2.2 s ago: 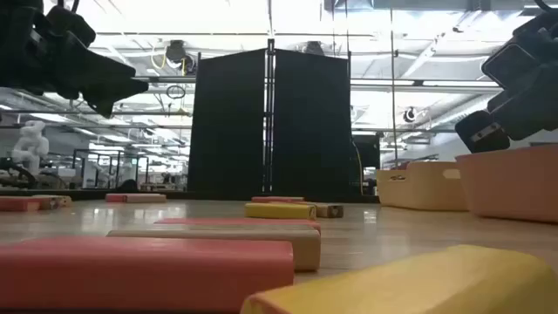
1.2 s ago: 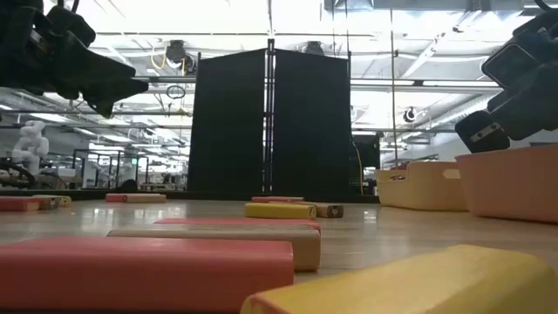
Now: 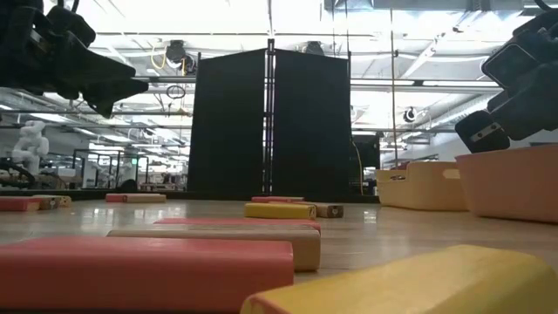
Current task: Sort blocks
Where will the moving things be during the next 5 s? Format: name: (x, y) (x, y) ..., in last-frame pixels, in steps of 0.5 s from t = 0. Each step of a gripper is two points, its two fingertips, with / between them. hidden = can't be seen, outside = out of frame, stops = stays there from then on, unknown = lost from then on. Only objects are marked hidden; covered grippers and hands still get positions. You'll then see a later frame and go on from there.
red block: (237, 232) (237, 232) (237, 232) (237, 232) (237, 232) (237, 232) (237, 232) (237, 232) (237, 232) (237, 219) (238, 215)
tan wooden block: (214, 249) (214, 249) (214, 249) (214, 249) (214, 249) (214, 249) (214, 249) (214, 249) (214, 249) (205, 254) (204, 254)
robot's left gripper: (147, 75)/(136, 61) (147, 75)/(136, 61) (148, 71)/(136, 66) (141, 67)/(126, 44) (141, 56)/(127, 28) (172, 32)/(150, 0) (240, 64)/(217, 22) (262, 162)/(245, 145) (258, 159)/(248, 147) (226, 214)/(209, 222) (221, 218)/(208, 223)
robot's right gripper: (496, 117)/(496, 117) (496, 116)/(496, 116) (457, 105)/(457, 105) (415, 52)/(414, 53) (343, 32)/(339, 39) (274, 48)/(269, 54) (296, 97)/(292, 101) (368, 89)/(368, 89) (390, 80)/(390, 80) (364, 74)/(364, 74) (354, 80)/(354, 80)

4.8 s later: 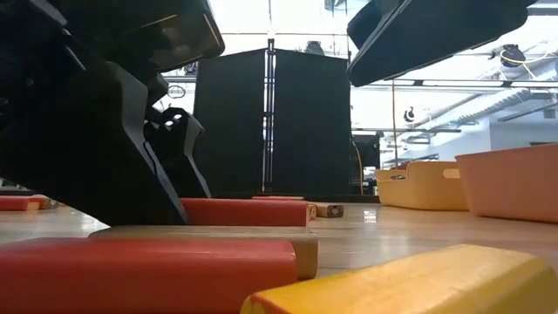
red block: (237, 220) (239, 208) (339, 138) (435, 92) (531, 120) hidden hidden hidden hidden hidden hidden
robot's left gripper: (225, 216)/(205, 225) (228, 189)/(224, 189) (336, 131)/(338, 131) (436, 94)/(439, 92) (526, 109)/(531, 107) (504, 118)/(525, 109) (380, 155)/(381, 157) (268, 150)/(262, 151) (308, 158)/(297, 162) (291, 191)/(278, 194) (287, 199)/(273, 202)
robot's right gripper: (354, 79)/(354, 79) (363, 84)/(363, 84) outside outside outside outside outside outside outside outside outside

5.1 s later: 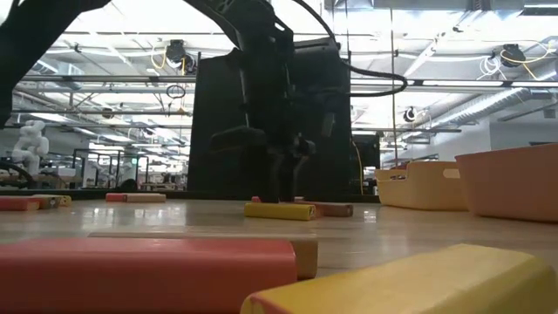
red block: (295, 209) (305, 203) (315, 196) (434, 106) (480, 91) (512, 103) (516, 108) hidden hidden hidden hidden
robot's left gripper: (290, 199)/(277, 202) (288, 200)/(279, 202) (296, 183)/(289, 183) (414, 108)/(416, 108) (467, 97)/(476, 95) (499, 110)/(511, 107) (484, 114)/(506, 108) (426, 107)/(437, 110) (258, 117)/(250, 115) (140, 86)/(135, 83) (19, 167)/(4, 168)

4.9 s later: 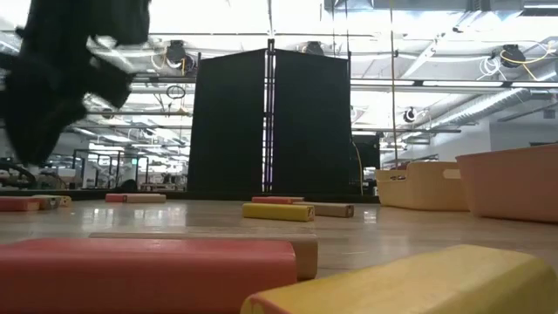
red block: (12, 204) (12, 204) (10, 204) (8, 205) (5, 205) (3, 206) (3, 206) (3, 206) (26, 175) (136, 146) (305, 119)
tan wooden block: (26, 203) (26, 203) (31, 204) (37, 204) (42, 204) (55, 204) stops
robot's left gripper: (33, 156)/(20, 155) (16, 178)/outside (22, 188)/outside (24, 192)/outside (38, 192)/(9, 194) (30, 163)/(3, 161) outside outside (16, 181)/(3, 180) (232, 85)/(231, 80) (348, 84)/(352, 76)
robot's right gripper: outside outside outside (345, 5)/(345, 5) (334, 34)/(334, 34) (338, 47)/(338, 47) (340, 50)/(340, 50) (340, 50)/(340, 50) (355, 28)/(355, 28) outside outside

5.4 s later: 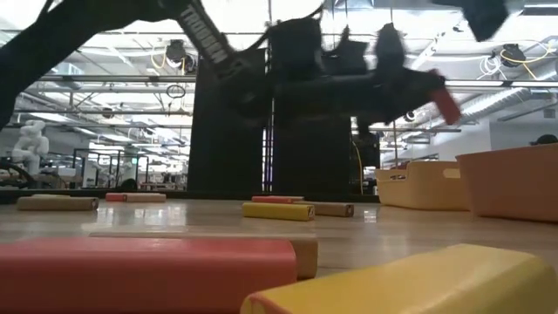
red block: (440, 97) (476, 122) (497, 138) hidden hidden hidden hidden hidden hidden hidden hidden
red block: (272, 201) (272, 201) (272, 201) (272, 201) (272, 201) (272, 201) (272, 201) (272, 201) (273, 201) (275, 201) (314, 159)
robot's left gripper: (442, 79)/(448, 70) (494, 96)/(503, 89) (492, 114)/(511, 103) (476, 98)/(496, 86) (347, 109)/(350, 108) (264, 159)/(259, 162) (263, 182)/(258, 186) (261, 190)/(256, 193) (258, 194)/(252, 197) (252, 194)/(250, 195) (280, 159)/(278, 156)
robot's right gripper: (435, 0)/(435, 0) (466, 39)/(466, 39) (472, 54)/(472, 54) (478, 70)/(478, 70) (478, 68)/(478, 68) (473, 57)/(473, 57) (472, 56)/(472, 56) (471, 54)/(471, 54) (464, 52)/(464, 52) (460, 45)/(460, 45) (461, 42)/(461, 42)

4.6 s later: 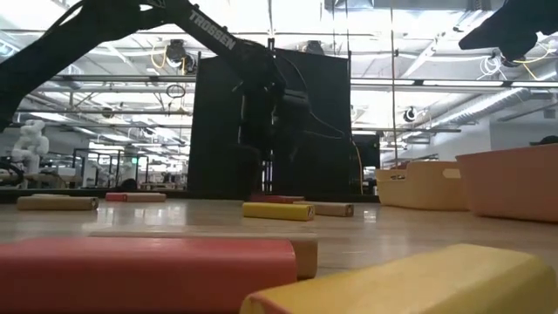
red block: (271, 199) (325, 149) (476, 66) (515, 110) (521, 120) hidden hidden hidden hidden hidden hidden
robot's left gripper: (247, 190)/(245, 191) (315, 147)/(313, 143) (463, 89)/(471, 86) (512, 121)/(524, 116) (507, 130)/(528, 125) (490, 125)/(515, 120) (417, 106)/(430, 105) (298, 54)/(299, 51) outside outside (171, 119)/(131, 112)
robot's right gripper: (461, 45)/(461, 45) (460, 38)/(460, 38) (461, 19)/(461, 19) (460, 20)/(460, 20) (459, 21)/(459, 21) (460, 22)/(460, 22) (461, 10)/(461, 10) outside outside outside outside

